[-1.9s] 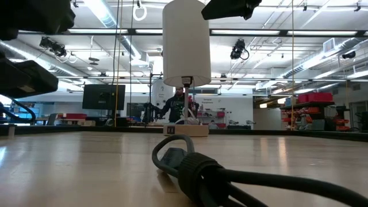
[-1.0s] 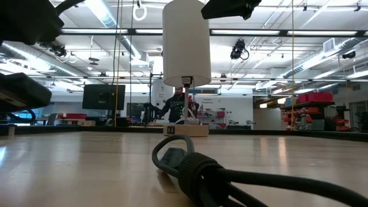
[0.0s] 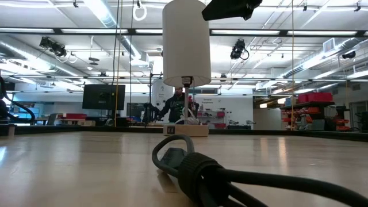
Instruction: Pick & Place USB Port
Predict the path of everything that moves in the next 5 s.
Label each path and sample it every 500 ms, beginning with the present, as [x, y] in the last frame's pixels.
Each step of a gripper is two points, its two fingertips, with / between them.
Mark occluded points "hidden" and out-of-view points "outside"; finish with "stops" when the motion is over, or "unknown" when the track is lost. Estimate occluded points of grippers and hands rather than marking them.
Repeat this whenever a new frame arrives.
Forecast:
robot's right gripper: [203, 15]/[204, 18] outside outside outside outside outside outside outside outside outside outside

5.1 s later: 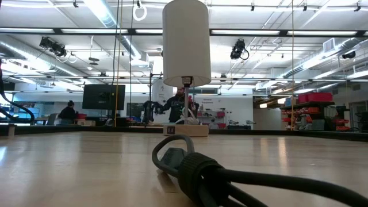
black bundled USB cable: [239, 177] [239, 177] [239, 177] [239, 177] [239, 177] [239, 177] [239, 177] [231, 174] [316, 23] hidden hidden
robot's left gripper: outside outside [165, 19]/[145, 11] [219, 21]/[197, 14] [226, 38]/[191, 27] [277, 69]/[224, 50] [277, 175]/[237, 203] outside outside outside outside

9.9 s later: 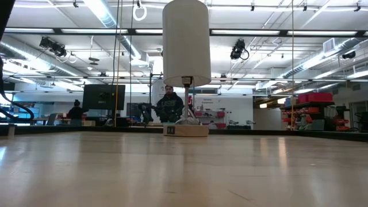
robot's left gripper: outside outside [128, 12]/[127, 10] [116, 24]/[115, 22] [115, 48]/[114, 46] [114, 50]/[112, 47] [114, 45]/[112, 42] [112, 49]/[110, 46] [110, 30]/[107, 27] [94, 25]/[89, 20] [94, 43]/[90, 38]
robot's right gripper: outside [359, 9]/[339, 28] [278, 57]/[283, 57] [273, 53]/[276, 58] [272, 42]/[269, 49] [280, 42]/[273, 51] [314, 5]/[298, 16] [292, 48]/[286, 56] stops

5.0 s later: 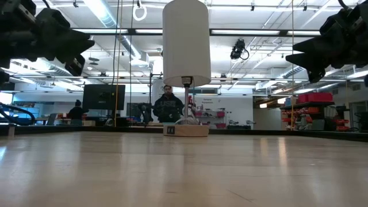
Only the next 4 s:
robot's left gripper: [94, 43]/[90, 38] [78, 31]/[71, 27] [80, 33]/[73, 29] stops

